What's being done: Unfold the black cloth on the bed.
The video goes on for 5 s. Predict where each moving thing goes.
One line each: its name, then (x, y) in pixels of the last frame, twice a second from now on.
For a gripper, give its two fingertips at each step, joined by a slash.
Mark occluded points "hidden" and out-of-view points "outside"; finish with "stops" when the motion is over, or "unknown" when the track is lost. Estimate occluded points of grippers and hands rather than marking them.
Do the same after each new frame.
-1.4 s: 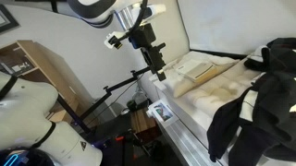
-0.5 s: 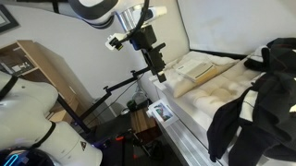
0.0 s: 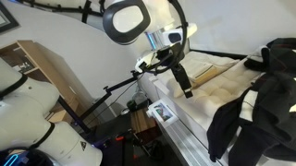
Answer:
gripper: (189, 96)/(182, 84) (211, 104)/(204, 92) (225, 110)/(218, 97) (229, 112)/(221, 100) (237, 114)/(228, 102) (238, 116)/(230, 105) (233, 105)/(230, 102) (217, 78)/(216, 78) (198, 61)/(197, 61) (207, 68)/(200, 64) (218, 96)/(209, 86)

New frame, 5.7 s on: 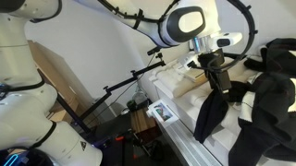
black sweater with white patches: (262, 105) (262, 105) (262, 105) (262, 105) (263, 104) (262, 100) (258, 100) (254, 102) (250, 102) (244, 102) (240, 102)
gripper: (226, 98)/(214, 89) (224, 96)/(210, 88) (228, 101)/(214, 93) (228, 99)/(217, 94) (219, 97)/(216, 95) (208, 76)/(207, 76) (181, 55)/(180, 55) (165, 51)/(164, 52) (151, 50)/(151, 51) (134, 48)/(133, 49) (129, 47)/(129, 48)

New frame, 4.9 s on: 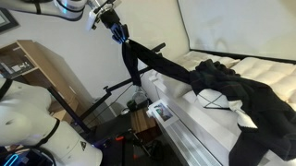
black sweater with white patches: (241, 102) (237, 102) (225, 100) (220, 100) (219, 99) (219, 96) (218, 96) (219, 96) (220, 96) (223, 96) (228, 96)
gripper: (130, 48)/(130, 48) (124, 39)/(123, 40) (112, 34)/(112, 35) (111, 37)/(110, 37) (117, 24)/(117, 24) outside outside outside outside outside outside

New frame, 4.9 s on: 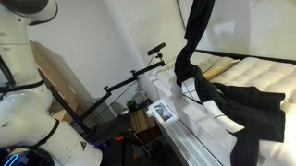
black sweater with white patches: (227, 96) (231, 95) (238, 91) (247, 86) (255, 82) (252, 84) (249, 85) (246, 85) (246, 87) (246, 89) (246, 90)
gripper: outside outside outside outside outside outside outside outside outside/(161, 3) outside/(165, 1) outside/(185, 4)

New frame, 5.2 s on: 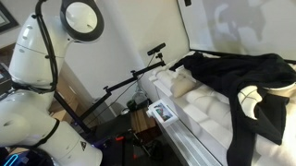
gripper: outside/(189, 5) outside/(189, 5) outside/(193, 3) outside/(201, 6) outside/(203, 8) outside/(195, 14) (202, 2)/(190, 18) (204, 3)/(192, 19) stops

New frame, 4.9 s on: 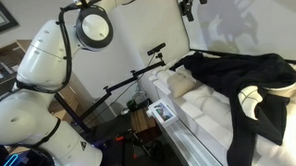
gripper: (205, 4)/(192, 20) (205, 4)/(192, 20) (200, 6)/(189, 21) (191, 2)/(182, 19) (191, 4)/(181, 20) (214, 10)/(197, 25) (232, 28)/(209, 39) (243, 43)/(217, 51) (264, 45)/(235, 52) (281, 42)/(252, 48) (283, 58)/(254, 61)

